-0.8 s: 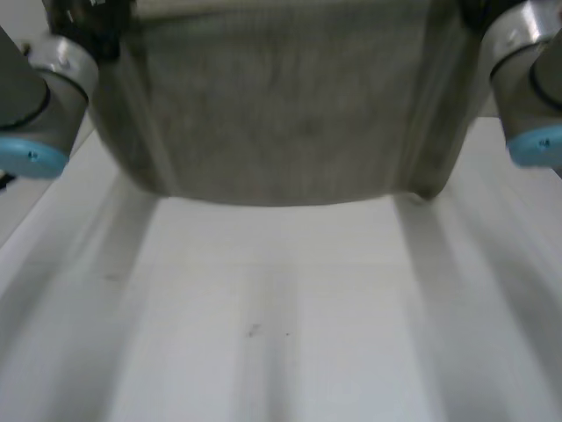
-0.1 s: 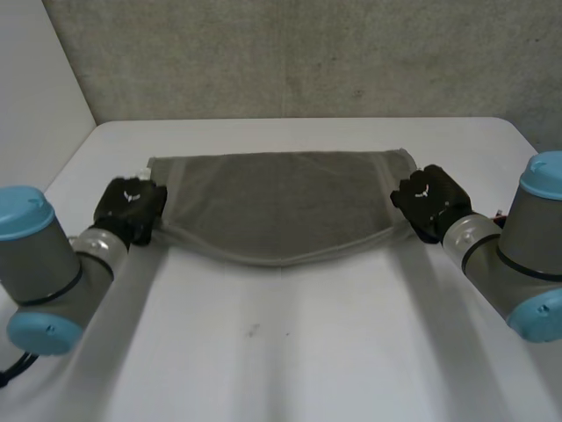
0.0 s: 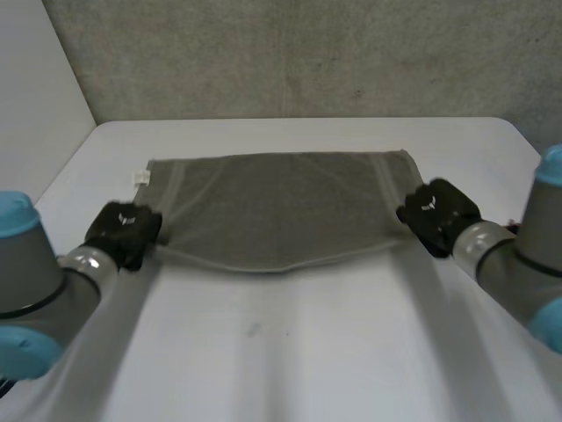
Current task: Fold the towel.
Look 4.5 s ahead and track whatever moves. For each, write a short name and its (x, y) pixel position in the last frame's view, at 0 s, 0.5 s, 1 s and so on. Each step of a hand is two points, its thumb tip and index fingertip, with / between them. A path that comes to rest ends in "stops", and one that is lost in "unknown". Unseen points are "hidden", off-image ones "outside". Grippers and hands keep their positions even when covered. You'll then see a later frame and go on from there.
gray towel: (280, 208) (292, 261) (281, 239) (300, 244) (318, 249) (312, 252) (289, 253) (280, 253) (291, 253) (296, 258)
left robot hand: (154, 244)/(159, 222) (161, 227)/(166, 208) (165, 202)/(168, 184) (161, 222)/(171, 180) (158, 243)/(175, 176) (160, 246)/(180, 169) (165, 238)/(187, 159) (184, 244)/(207, 165) (204, 258)/(227, 180) (160, 234)/(173, 154)
right robot hand: (408, 230)/(400, 212) (420, 236)/(411, 225) (393, 193)/(384, 173) (440, 211)/(433, 190) (488, 228)/(482, 208) (447, 238)/(431, 206) (347, 244)/(314, 191) (318, 250)/(287, 197) (347, 263)/(334, 235) (203, 292)/(186, 273)

